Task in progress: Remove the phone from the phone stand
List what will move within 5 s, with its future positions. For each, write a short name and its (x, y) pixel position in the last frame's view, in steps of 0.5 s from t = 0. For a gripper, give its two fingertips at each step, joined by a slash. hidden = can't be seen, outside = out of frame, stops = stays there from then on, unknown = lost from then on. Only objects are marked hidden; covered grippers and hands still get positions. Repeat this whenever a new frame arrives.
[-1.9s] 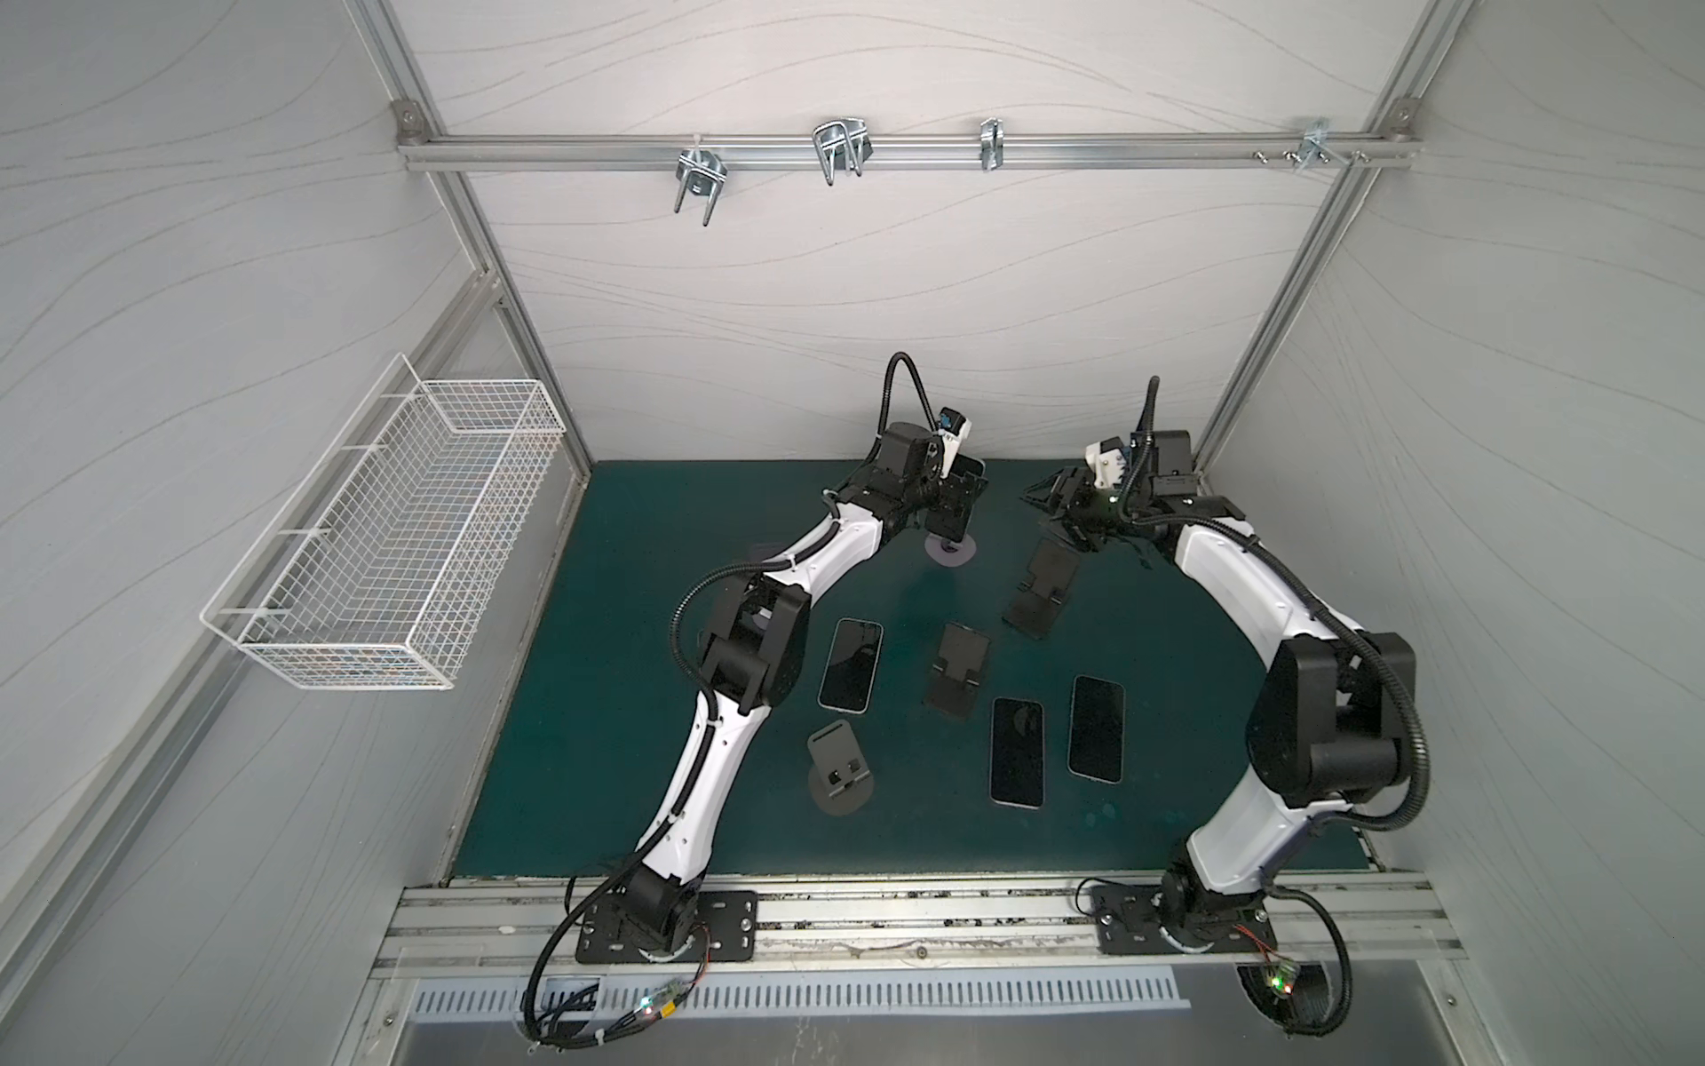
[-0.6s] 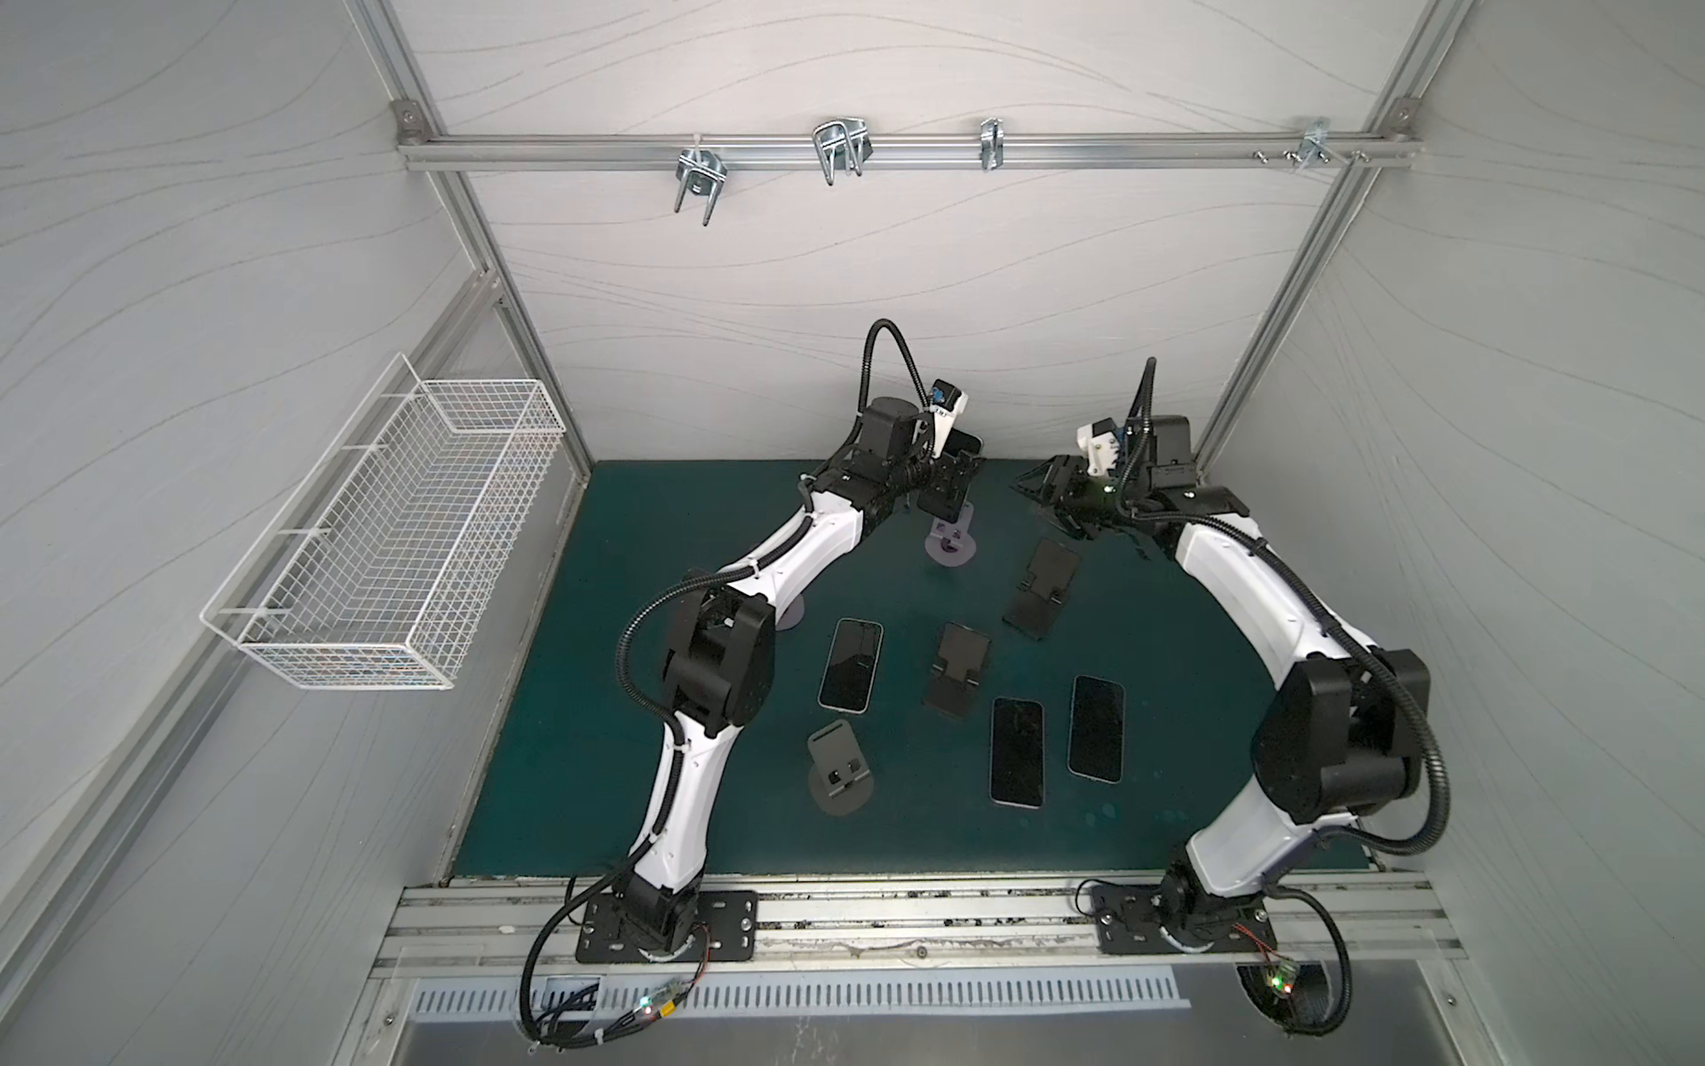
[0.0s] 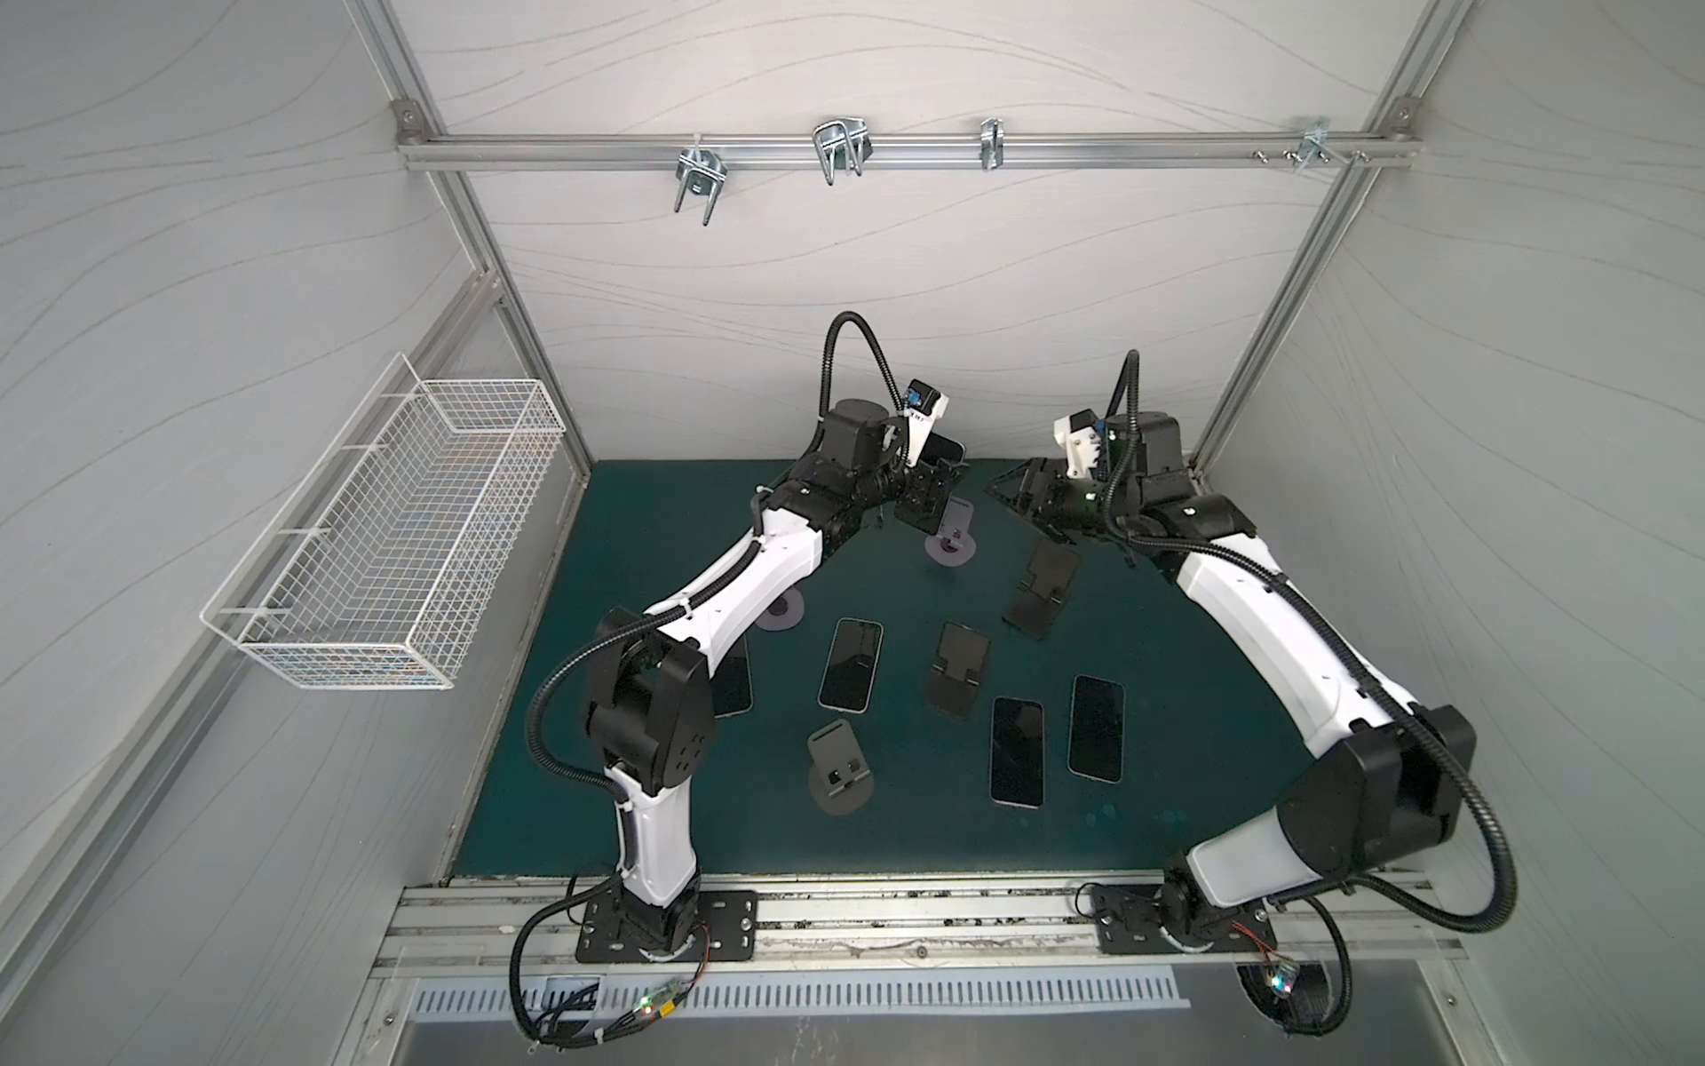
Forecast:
black smartphone: (930, 485) (891, 519) (861, 546) (865, 546) (873, 541) (878, 535) (877, 535) (877, 539) (876, 542) (874, 557) (872, 562)
left gripper: (962, 474)/(911, 464) (926, 510)/(871, 496) (898, 537)/(840, 522) (902, 530)/(846, 520) (909, 521)/(856, 513) (912, 513)/(862, 506) (907, 514)/(861, 508) (906, 519)/(860, 513) (905, 523)/(857, 518) (900, 536)/(852, 533) (899, 540)/(851, 538)
right gripper: (988, 485)/(1007, 509) (941, 516)/(960, 537) (904, 542)/(923, 560) (912, 545)/(930, 566) (922, 542)/(939, 563) (929, 539)/(946, 561) (926, 543)/(945, 564) stops

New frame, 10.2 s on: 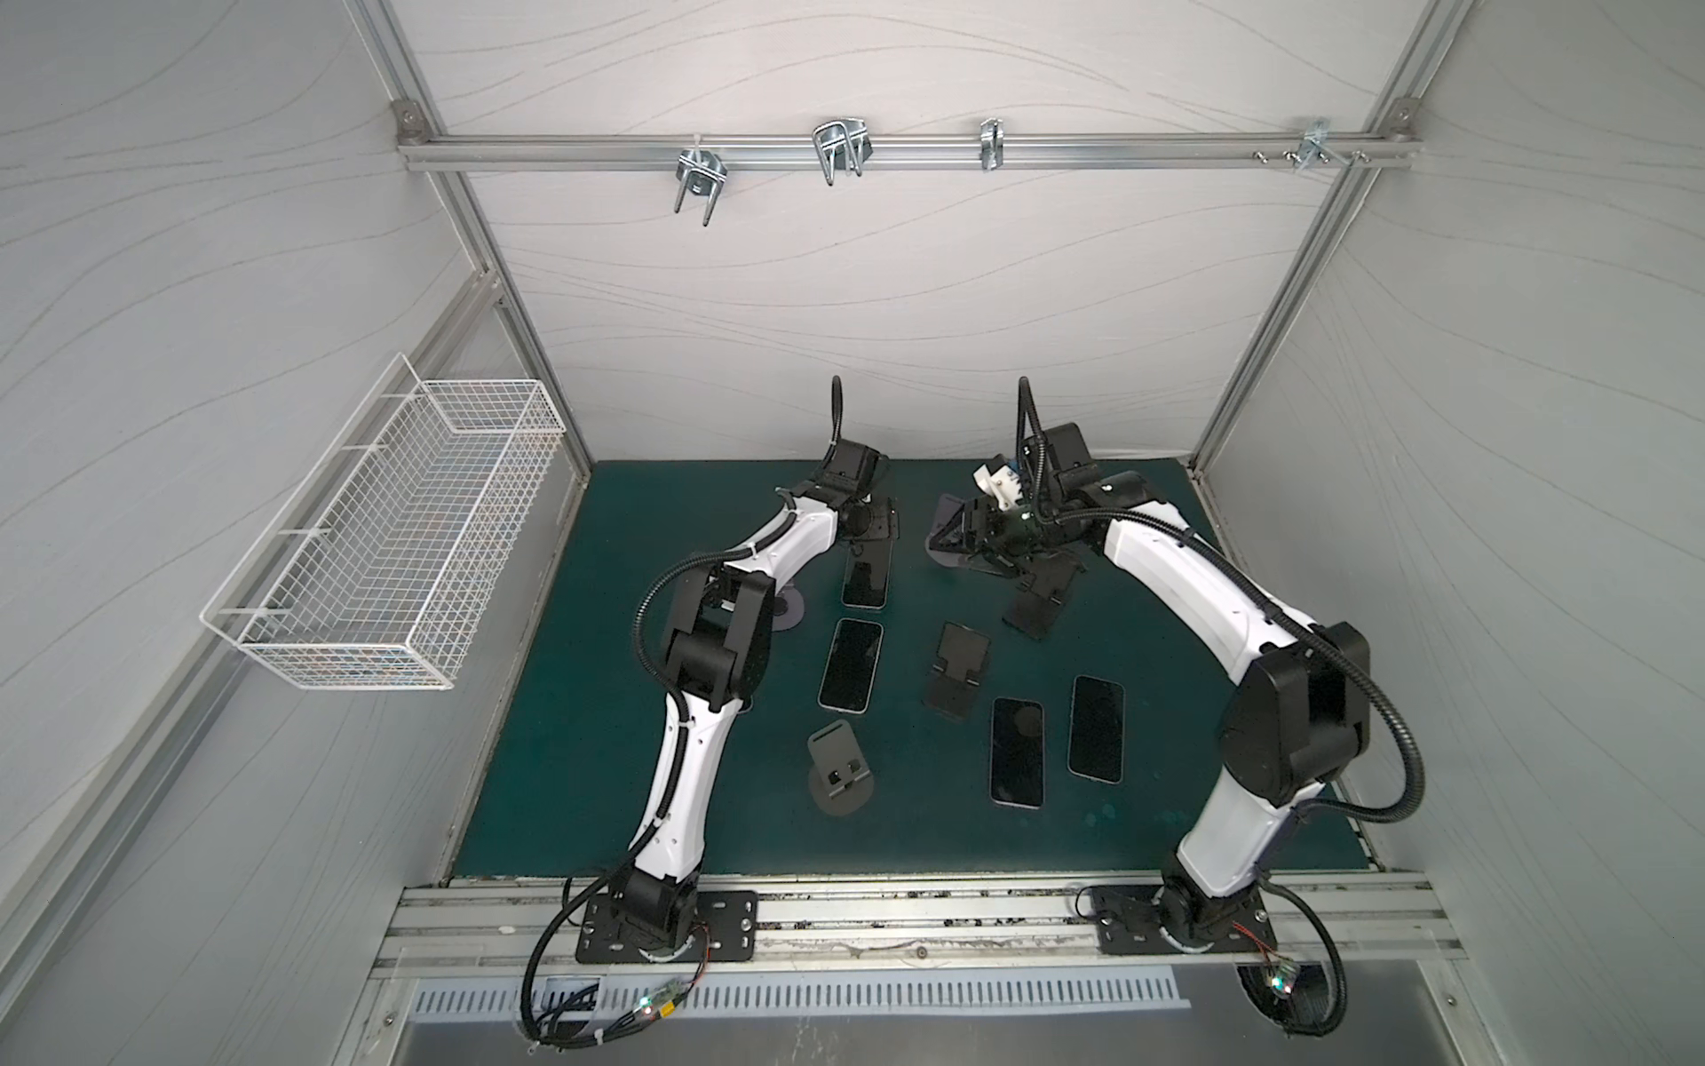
left gripper: (898, 536)/(842, 533) (887, 515)/(828, 513) (858, 531)/(799, 531) (811, 584)/(750, 584) (764, 634)/(707, 634) (709, 648)/(658, 650) (708, 642)/(659, 646) (731, 642)/(685, 642) (733, 630)/(689, 630) stops
right gripper: (930, 544)/(948, 565) (926, 554)/(945, 573) (935, 573)/(954, 595) (983, 586)/(1002, 608) (1052, 576)/(1063, 601) (1119, 592)/(1125, 616) (1106, 587)/(1108, 613) (1083, 584)/(1083, 610) (1083, 609)/(1083, 635) stops

